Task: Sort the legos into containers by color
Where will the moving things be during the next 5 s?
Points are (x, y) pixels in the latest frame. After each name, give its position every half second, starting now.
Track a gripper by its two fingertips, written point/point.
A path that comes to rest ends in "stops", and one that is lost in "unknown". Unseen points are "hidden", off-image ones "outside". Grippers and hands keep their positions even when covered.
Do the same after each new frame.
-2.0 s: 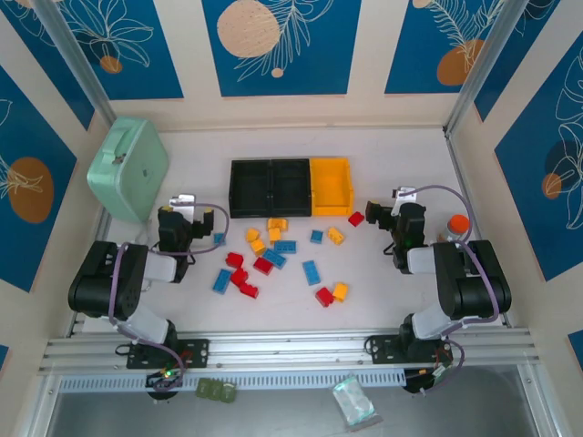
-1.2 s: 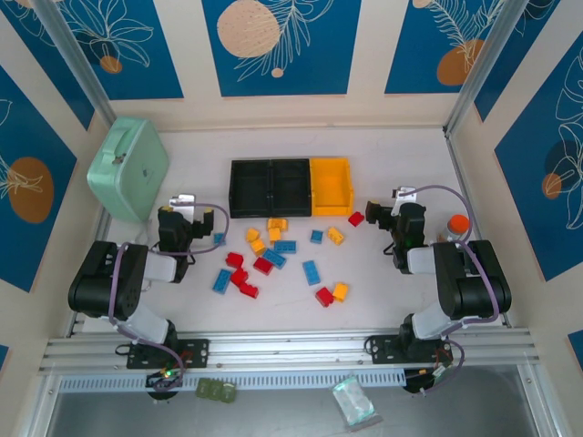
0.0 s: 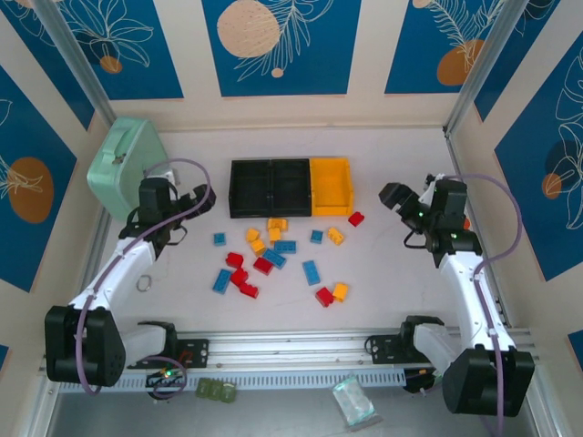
yellow lego brick: (341, 291) (341, 291) (341, 291) (342, 270) (339, 218) (332, 191) (330, 191) stops
robot's left gripper: (181, 203)/(208, 192) (231, 249)/(251, 245) (243, 265)/(264, 264) (247, 267)/(268, 266) (253, 255)/(274, 251) (251, 253)/(273, 248) (250, 254)/(271, 249) (244, 255)/(266, 250) (218, 267)/(239, 264) (201, 285)/(223, 285) (213, 281)/(233, 283)
robot's right gripper: (385, 192)/(404, 208) (345, 262)/(367, 274) (335, 282)/(356, 293) (341, 276)/(350, 280) (338, 203)/(346, 207) (330, 185)/(338, 188) (328, 186)/(339, 189) (328, 181)/(340, 185) (318, 213)/(334, 216) (316, 229)/(331, 232) (316, 228)/(331, 231)

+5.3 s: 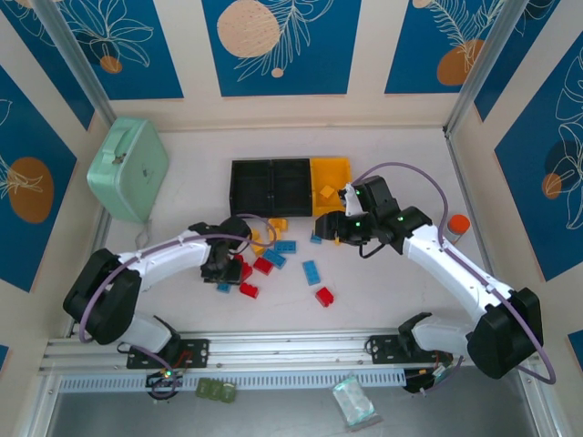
long blue lego brick: (225, 281) (220, 282) (218, 281) hidden (285, 193) (288, 192) (290, 192) (301, 197) stops
robot's left gripper: (219, 280)/(233, 281) (214, 286)/(226, 287) (213, 284)/(221, 285) (225, 254)/(234, 255) (269, 210)/(277, 211) (287, 192)/(295, 193) (287, 196)/(295, 198) (284, 195)/(298, 197) (263, 211)/(279, 214) (221, 252)/(240, 252) (221, 257)/(243, 258)
robot's right gripper: (317, 230)/(332, 233) (316, 231)/(331, 234) (314, 231)/(329, 234) (313, 234)/(328, 237) (329, 242)/(344, 247) (339, 245)/(353, 251) (342, 247)/(357, 253) (342, 248)/(356, 254) (334, 253)/(349, 257) (301, 264)/(318, 261) (290, 268)/(308, 262)

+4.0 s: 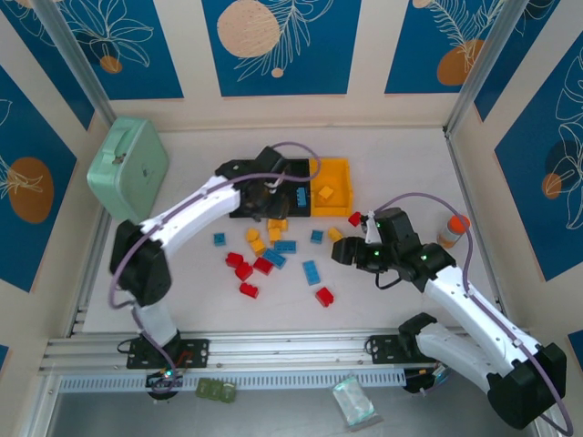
red lego brick: (234, 260) (232, 261) (231, 261) (229, 261) (230, 250) (241, 211) (246, 198) stops
red lego brick: (243, 271) (242, 271) (241, 271) (237, 273) (232, 274) stops
robot's left gripper: (264, 210)/(280, 212) (221, 252)/(241, 252) (221, 257)/(243, 257) (219, 261)/(234, 260) (220, 256)/(232, 256) (233, 208)/(245, 207) (240, 189)/(251, 188) (241, 193)/(253, 192) (239, 192)/(255, 191) (238, 197)/(255, 195) (232, 242)/(248, 240)
robot's right gripper: (334, 253)/(350, 257) (302, 264)/(319, 260) (290, 268)/(308, 262) (289, 268)/(307, 261) (288, 266)/(306, 260) (289, 262)/(308, 256) (291, 260)/(309, 255) (296, 258)/(314, 254) (296, 258)/(314, 253) (302, 258)/(322, 255) (307, 260)/(328, 259)

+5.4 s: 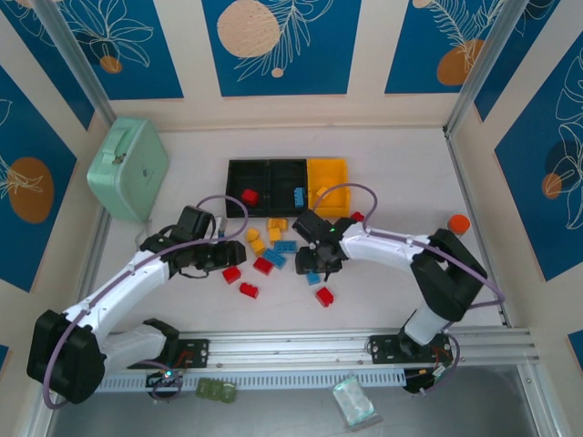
long blue lego brick: (312, 272) (303, 251) (296, 232) (291, 218) (286, 203) (284, 198) (284, 198) (284, 198) (284, 198) hidden hidden
red lego brick: (324, 297) (324, 297) (324, 297) (324, 297) (324, 297) (324, 297) (324, 297) (324, 297) (317, 286) (298, 258) (279, 229)
robot's left gripper: (228, 261)/(244, 257) (230, 261)/(245, 257) (232, 256)/(247, 251) (233, 255)/(248, 249) (233, 257)/(248, 252) (235, 257)/(249, 252) (240, 259)/(255, 254) (237, 276)/(252, 272) (239, 281)/(254, 277) (239, 280)/(254, 275) (228, 254)/(243, 247)
robot's right gripper: (305, 268)/(323, 267) (305, 266)/(313, 265) (292, 221)/(300, 220) (285, 193)/(293, 193) (281, 194)/(292, 194) (280, 194)/(294, 193) (294, 209)/(313, 208) (316, 277)/(338, 270) (317, 299)/(334, 293) (311, 285)/(320, 282) (278, 228)/(287, 226)

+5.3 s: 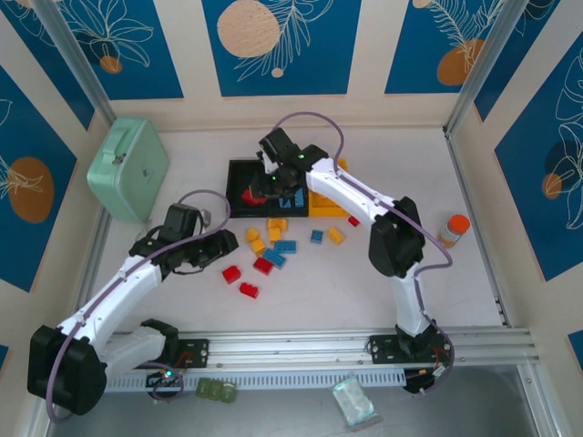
red lego brick: (258, 196) (241, 192) (241, 200) stops
small blue lego brick: (316, 237) (316, 237) (316, 237) (316, 237) (316, 237) (316, 237) (316, 237) (315, 236) (299, 208) (288, 189) (285, 185)
robot's left gripper: (221, 253)/(235, 244) (216, 261)/(231, 253) (216, 264)/(230, 255) (216, 264)/(231, 255) (224, 262)/(239, 254) (255, 262)/(270, 258) (260, 263)/(275, 260) (259, 263)/(274, 260) (257, 261)/(273, 258) (252, 260)/(268, 257) (251, 262)/(267, 259)
robot's right gripper: (257, 195)/(265, 194) (237, 187)/(244, 188) (234, 191)/(246, 192) (236, 181)/(249, 182) (256, 195)/(272, 195) (296, 226)/(318, 227) (306, 236)/(328, 239) (312, 236)/(321, 237) (299, 218)/(308, 218) (282, 183)/(291, 184) (279, 179)/(291, 181)

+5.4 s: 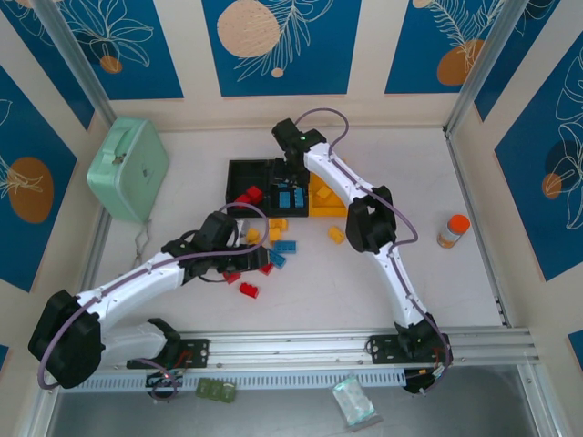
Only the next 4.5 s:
yellow lego brick: (336, 235) (336, 235) (336, 235) (335, 235) (332, 237) (328, 235) (325, 192) (319, 178) stops
robot's left gripper: (251, 263)/(266, 260) (251, 262)/(267, 259) (258, 265)/(274, 262) (269, 263)/(284, 261) (269, 263)/(284, 260) (268, 265)/(283, 262) (268, 265)/(283, 262) (265, 264)/(281, 262) (265, 265)/(280, 262) (266, 259)/(282, 258)
robot's right gripper: (279, 183)/(294, 184) (287, 183)/(313, 184) (324, 217)/(351, 217) (324, 231)/(347, 230) (327, 235)/(335, 234) (325, 231)/(330, 230) (325, 189)/(330, 189) (317, 172)/(322, 173) (314, 174)/(327, 177) (340, 188)/(359, 194)

